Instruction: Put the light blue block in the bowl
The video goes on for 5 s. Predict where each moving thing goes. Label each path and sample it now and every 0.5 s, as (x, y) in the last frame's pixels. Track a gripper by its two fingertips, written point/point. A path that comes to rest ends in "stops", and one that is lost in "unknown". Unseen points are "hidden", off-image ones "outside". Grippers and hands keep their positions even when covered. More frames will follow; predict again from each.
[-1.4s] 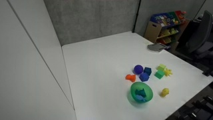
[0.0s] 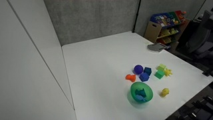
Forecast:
gripper: outside/(209, 28) (189, 23)/(173, 26) (170, 34)/(157, 36) (163, 44)/(152, 46) (156, 53)/(146, 55) (156, 58)/(147, 61) (157, 65)/(148, 68) (154, 71)/(145, 74) (151, 73)/(142, 76) (149, 75)/(140, 77) (146, 77)/(141, 78)

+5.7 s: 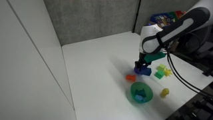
blue polyhedral block: (143, 70) (143, 75) (144, 80) (144, 85) (142, 88) (139, 87) (136, 82) (135, 78) stops
translucent green bowl: (141, 92) (141, 92) (141, 92) (141, 92) (141, 92) (140, 91) (137, 85) (137, 82) stops
light blue toy: (140, 98) (140, 98) (140, 98) (140, 98) (140, 98) (139, 96) (137, 90) (136, 86) stops
dark teal toy: (140, 93) (140, 93) (140, 93) (140, 93) (140, 93) (139, 91) (136, 86) (135, 82) stops
gripper: (145, 70)/(140, 71) (146, 70)/(141, 72) (146, 77)/(141, 80) (146, 83)/(142, 86) (145, 87)/(141, 91) (141, 85)/(137, 88) (138, 80)/(134, 83) (138, 76)/(133, 78) (144, 68)/(134, 72) (153, 57)/(142, 60) (164, 46)/(152, 49)

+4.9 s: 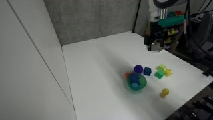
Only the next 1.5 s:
gripper: (162, 47)/(151, 51) (178, 38)/(165, 41) (195, 27)/(180, 29) (201, 15)/(188, 17)

